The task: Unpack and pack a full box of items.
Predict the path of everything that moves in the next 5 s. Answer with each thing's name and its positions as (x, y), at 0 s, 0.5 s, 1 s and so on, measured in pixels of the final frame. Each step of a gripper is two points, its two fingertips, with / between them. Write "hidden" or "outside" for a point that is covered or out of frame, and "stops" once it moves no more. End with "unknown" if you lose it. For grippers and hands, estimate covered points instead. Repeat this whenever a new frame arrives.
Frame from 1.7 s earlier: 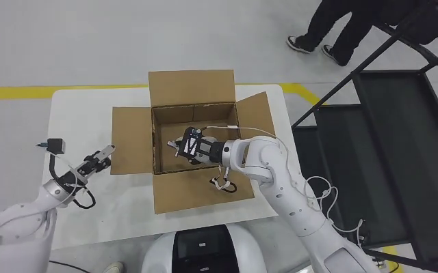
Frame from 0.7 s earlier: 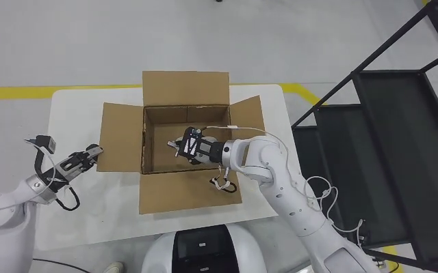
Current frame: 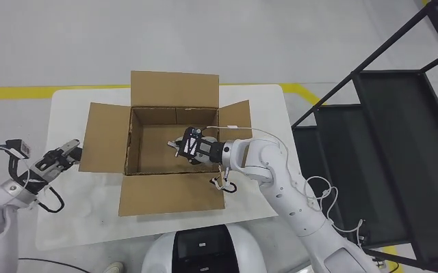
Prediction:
small metal part: (174, 147) (175, 147) (194, 146) (264, 141) (273, 172) (264, 182) stops
robot's left gripper: (81, 149)/(77, 140) (53, 142)/(31, 123) stops
robot's right gripper: (176, 147)/(176, 146) (176, 147)/(176, 146) (189, 144)/(189, 143) (267, 141)/(267, 141) (278, 170)/(278, 170) (262, 182)/(263, 182) (263, 182)/(263, 181) (256, 183)/(269, 176) (257, 177)/(288, 163) stops

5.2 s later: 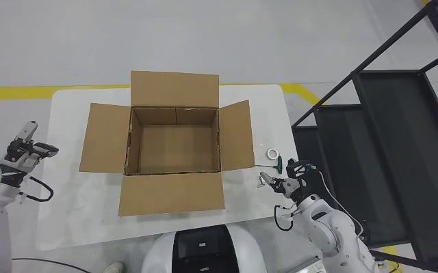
small metal part: (261, 182) (261, 182) (261, 182) (261, 182) (261, 182) (261, 182) (261, 182) (261, 182) (261, 182) (263, 178) (262, 160)
robot's right gripper: (259, 175)/(290, 161) (259, 175)/(290, 161) (259, 175)/(290, 161) (259, 175)/(290, 161) (259, 175)/(290, 161) (259, 175)/(290, 161) (257, 176)/(289, 162) (248, 185)/(273, 172) (255, 181)/(269, 174) (265, 173)/(266, 173) (273, 150)/(274, 149)

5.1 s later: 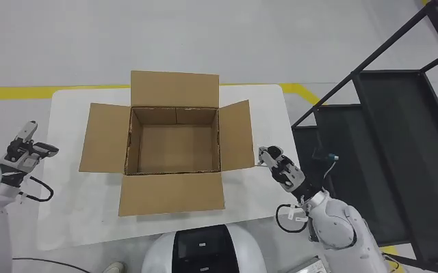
small metal part: (261, 156) (237, 156) (213, 156) (189, 156) (195, 158) (202, 160) (207, 161) stops
robot's right gripper: (262, 151)/(263, 151) (245, 151)/(245, 151) (217, 147)/(217, 146) (186, 150)/(187, 149) (173, 158)/(194, 136) (247, 134)/(275, 118) (264, 156)/(297, 153) (267, 159)/(290, 160) (275, 160)/(287, 161) (272, 159)/(284, 161) (271, 160)/(284, 161)

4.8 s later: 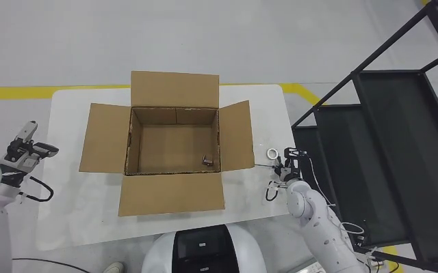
green T-handle hex key: (270, 165) (270, 165) (279, 157) (293, 144) (279, 131) (212, 139) (189, 144) (182, 147) stops
robot's right gripper: (273, 160)/(287, 161) (271, 161)/(282, 162) (281, 156)/(282, 156) (304, 141)/(306, 141) (310, 129)/(312, 129) (225, 129)/(226, 128) (187, 137)/(209, 127) (232, 121)/(272, 110) (267, 132)/(303, 133) (272, 144)/(286, 146) (268, 149)/(282, 151)

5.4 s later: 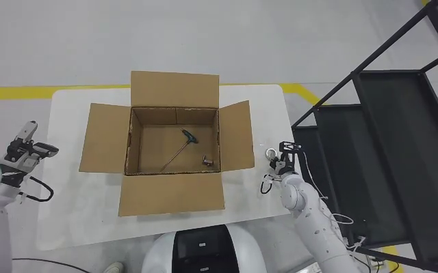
white tape roll: (271, 154) (269, 154) (275, 128) (246, 117) (205, 137) (179, 154) (176, 163) (178, 166) stops
robot's left gripper: (53, 142)/(32, 123) (53, 142)/(32, 123) (53, 142)/(32, 123) (53, 142)/(32, 123) (53, 142)/(32, 123) (53, 142)/(32, 123) (53, 142)/(32, 123) (69, 160)/(78, 151) (70, 161)/(79, 152) (69, 161)/(80, 152) (85, 158)/(92, 147)
robot's right gripper: (268, 153)/(282, 155) (272, 152)/(272, 152) (282, 129)/(283, 129) (250, 113)/(251, 112) (193, 140)/(194, 139) (174, 151)/(192, 135) (207, 140)/(227, 116) (251, 119)/(259, 117) (253, 118)/(261, 117) (261, 113)/(267, 114) (263, 122)/(267, 134)

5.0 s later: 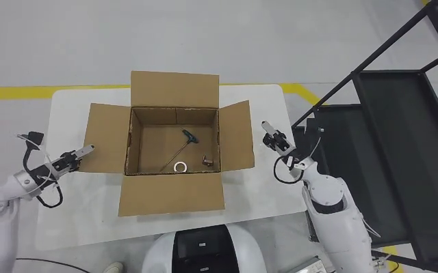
brown cardboard box: (172, 142) (172, 142) (173, 142) (173, 143) (173, 143) (173, 143) (173, 143) (173, 143) (172, 145) (171, 153) (170, 160)
robot's left gripper: (85, 158)/(92, 147) (99, 153)/(90, 154) (134, 157)/(132, 164) (142, 155)/(146, 161) (130, 147)/(127, 152) stops
robot's right gripper: (263, 122)/(267, 134) (234, 127)/(229, 138) (194, 134)/(203, 140) (200, 125)/(208, 131) (221, 100)/(221, 105) (237, 101)/(227, 109) (233, 99)/(229, 103) (219, 93)/(226, 90) (207, 89)/(215, 88) (206, 88)/(206, 85) (202, 111)/(202, 108)

